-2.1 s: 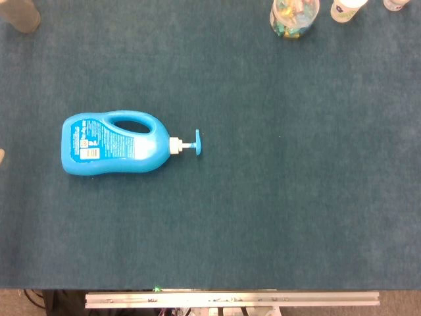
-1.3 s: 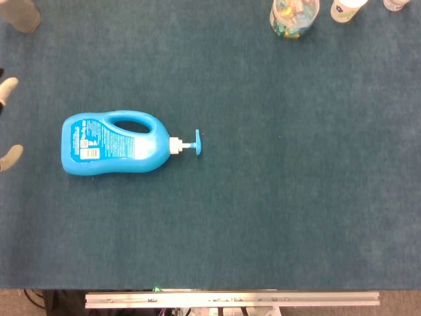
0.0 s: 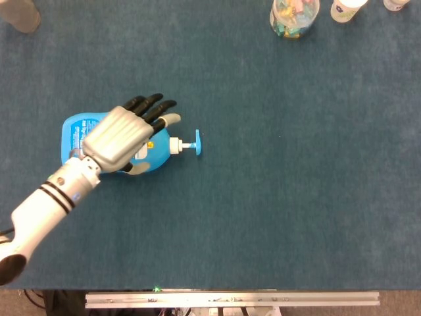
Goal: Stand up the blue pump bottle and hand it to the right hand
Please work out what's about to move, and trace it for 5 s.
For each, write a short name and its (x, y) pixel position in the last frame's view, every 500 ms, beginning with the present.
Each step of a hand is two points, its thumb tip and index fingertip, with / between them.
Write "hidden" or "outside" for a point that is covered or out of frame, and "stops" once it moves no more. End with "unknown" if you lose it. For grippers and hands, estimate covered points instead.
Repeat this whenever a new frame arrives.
blue pump bottle: (120, 144) (120, 144) (114, 144) (100, 147) (89, 151) (86, 151) (86, 151) (86, 151) (85, 152) (84, 151) (89, 145)
left robot hand: (149, 165)/(180, 119) (168, 166)/(198, 128) (172, 168)/(200, 134) (161, 175)/(188, 144) (152, 186)/(183, 154) (136, 187)/(164, 154) (138, 192)/(161, 165) (143, 191)/(162, 167) (142, 186)/(156, 166) (144, 179)/(152, 164) (146, 166)/(149, 157)

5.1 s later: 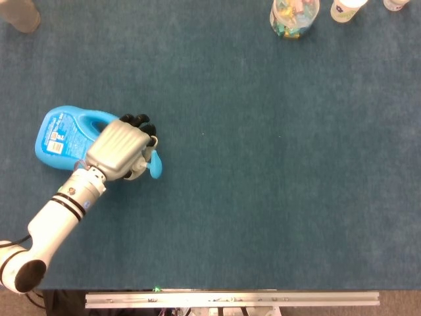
blue pump bottle: (90, 144) (94, 139) (97, 137) (105, 136) (123, 128) (131, 114) (122, 105) (119, 107) (126, 116) (132, 120) (138, 122)
left robot hand: (146, 163)/(149, 155) (142, 144)/(143, 132) (137, 129)/(138, 117) (140, 121)/(137, 112) (147, 104)/(140, 100) (147, 85)/(138, 82) (137, 80)/(128, 79) (134, 80)/(126, 78) (137, 87)/(130, 74) (143, 91)/(143, 27) (141, 85)/(139, 21)

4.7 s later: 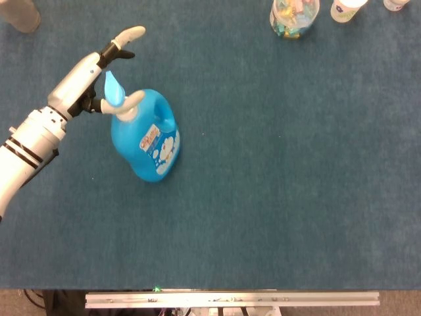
blue pump bottle: (144, 130) (134, 117) (129, 113) stops
left robot hand: (143, 93)/(144, 30) (139, 79)/(136, 15) (134, 82)/(128, 20) (136, 93)/(134, 34) (132, 109)/(134, 44) (123, 125)/(127, 55) (111, 129)/(112, 62) (109, 138)/(106, 74) (110, 140)/(103, 78) (114, 141)/(102, 81) (121, 139)/(105, 84)

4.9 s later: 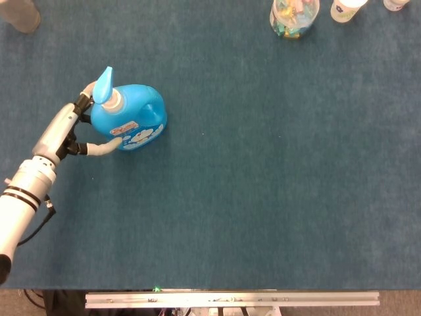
blue pump bottle: (128, 114) (129, 112) (130, 107) (140, 97) (158, 97) (166, 100) (173, 94) (178, 94) stops
left robot hand: (121, 140)/(105, 83) (123, 135)/(106, 86) (124, 128)/(107, 84) (131, 121)/(117, 75) (145, 122)/(134, 72) (153, 126)/(143, 75) (159, 120)/(147, 68) (164, 122)/(152, 68) (166, 120)/(154, 68) stops
right robot hand: outside outside outside (389, 121)/(388, 64) (341, 122)/(332, 67) (274, 117)/(262, 78) (232, 101)/(220, 63) (210, 99)/(198, 61) (201, 103)/(189, 63) (196, 97)/(185, 64) (194, 87)/(186, 66)

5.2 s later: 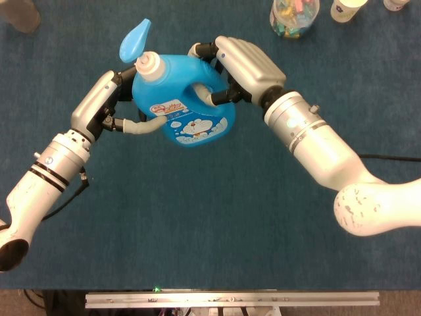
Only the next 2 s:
blue pump bottle: (181, 93) (182, 93) (188, 92) (200, 90) (210, 89)
left robot hand: (166, 118)/(154, 65) (166, 119)/(152, 63) (159, 121)/(147, 54) (139, 122)/(135, 53) (123, 125)/(120, 53)
right robot hand: (193, 85)/(187, 66) (193, 83)/(187, 65) (197, 80)/(192, 63) (210, 78)/(205, 59) (222, 78)/(216, 57)

